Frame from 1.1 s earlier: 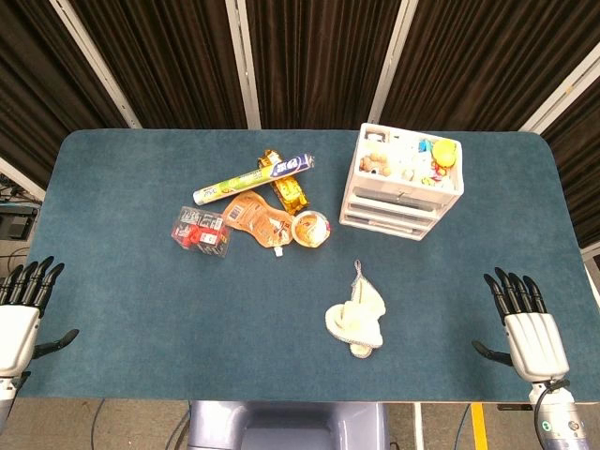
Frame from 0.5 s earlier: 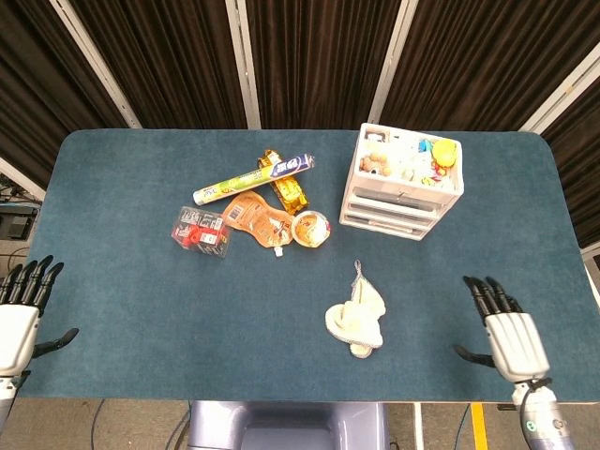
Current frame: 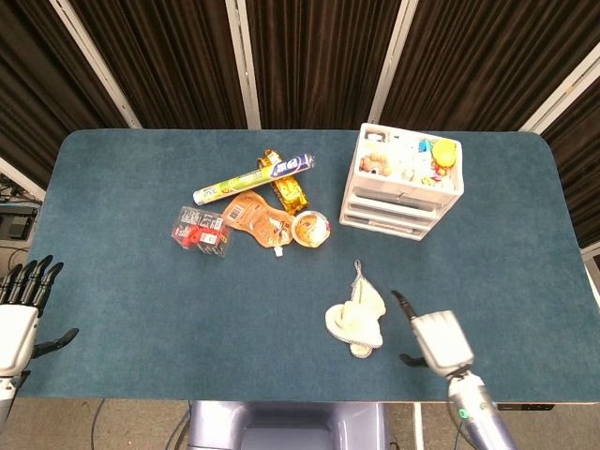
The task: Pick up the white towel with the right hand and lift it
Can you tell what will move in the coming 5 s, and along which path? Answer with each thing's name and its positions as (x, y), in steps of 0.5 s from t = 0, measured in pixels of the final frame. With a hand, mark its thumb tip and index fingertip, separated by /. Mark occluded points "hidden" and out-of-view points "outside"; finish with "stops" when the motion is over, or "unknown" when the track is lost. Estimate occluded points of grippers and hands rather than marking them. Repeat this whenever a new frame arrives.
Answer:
white towel: (357, 318) (357, 318) (355, 321) (342, 316) (350, 282) (380, 248) (391, 240) (390, 239) (395, 234) (391, 242) (382, 256)
right hand: (400, 355)/(393, 292) (371, 357)/(363, 303) (366, 350)/(360, 308) (350, 339)/(347, 308) (360, 309)/(362, 275) (385, 275)/(398, 242) (392, 267)/(409, 235) (391, 265)/(408, 233) (396, 260)/(414, 230) (393, 267)/(410, 232) (386, 278)/(401, 236)

